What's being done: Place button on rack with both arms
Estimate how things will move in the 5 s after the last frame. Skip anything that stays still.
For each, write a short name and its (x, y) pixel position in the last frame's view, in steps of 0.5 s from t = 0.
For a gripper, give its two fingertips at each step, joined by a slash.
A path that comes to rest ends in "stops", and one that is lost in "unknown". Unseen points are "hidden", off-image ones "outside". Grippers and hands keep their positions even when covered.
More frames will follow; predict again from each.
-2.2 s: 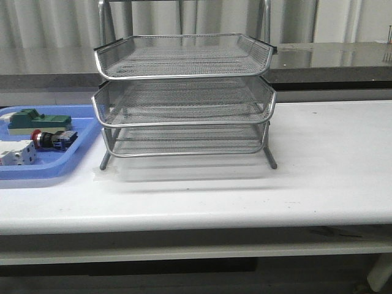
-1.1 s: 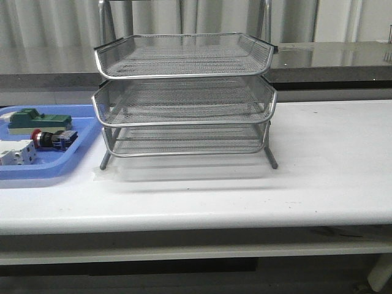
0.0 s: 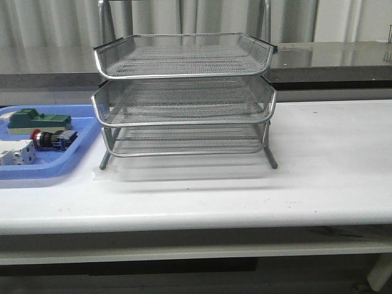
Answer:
silver mesh rack tray: (184, 102) (184, 102) (184, 102) (184, 102) (184, 102) (183, 105) (183, 115) (182, 124) (181, 130) stops
robot's right gripper: outside (346, 97)/(373, 115) (285, 96)/(301, 117) (267, 112)/(280, 133) (256, 96)/(267, 116) (251, 113)/(255, 120) (251, 128)/(254, 136) (272, 163)/(276, 172) (269, 165)/(286, 196) (284, 163)/(310, 197) outside

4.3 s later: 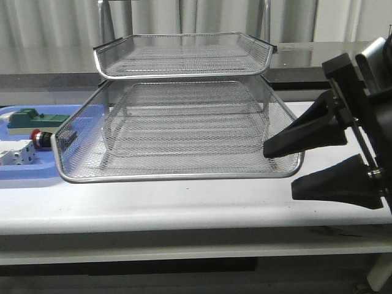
robot's right gripper: (268, 151)/(290, 188) (352, 169)/(388, 189) outside outside outside stops

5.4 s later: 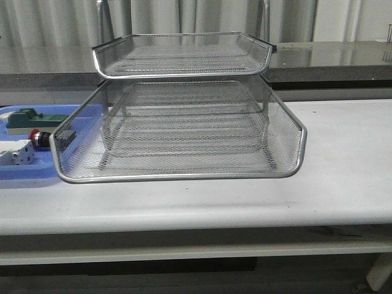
red push button switch: (54, 140) (54, 140) (54, 140) (54, 140) (53, 136) (49, 117) (45, 97) (31, 61) (1, 17) (34, 1) (79, 43)
robot's left gripper: outside outside/(4, 61) (32, 80)/(41, 97) (47, 118)/(52, 134) (56, 133)/(60, 150) (61, 141)/(64, 153) (61, 118)/(64, 125) (36, 60)/(43, 66) outside outside (173, 73)/(181, 81)

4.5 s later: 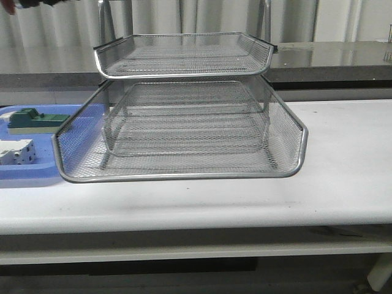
red push button switch: (34, 1) (79, 43) (123, 86) (168, 128) stops
robot's left gripper: outside (173, 73)/(181, 81) (187, 109)/(195, 119) (185, 106)/(198, 121) (180, 83)/(195, 95) outside outside outside outside outside outside

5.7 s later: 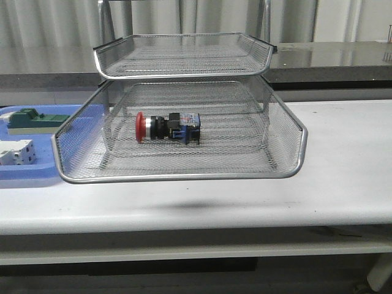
red push button switch: (168, 128) (168, 128) (168, 128) (170, 115) (173, 103) (175, 95) stops
silver mesh rack tray: (180, 130) (180, 130) (180, 130) (182, 119) (183, 107) (184, 100) stops
robot's right gripper: outside (280, 235)/(280, 235) (201, 219)/(201, 219) (192, 201)/(192, 201) (203, 160)/(203, 160) (209, 133)/(209, 133) (228, 111)/(228, 111) (378, 48)/(378, 48) outside outside outside

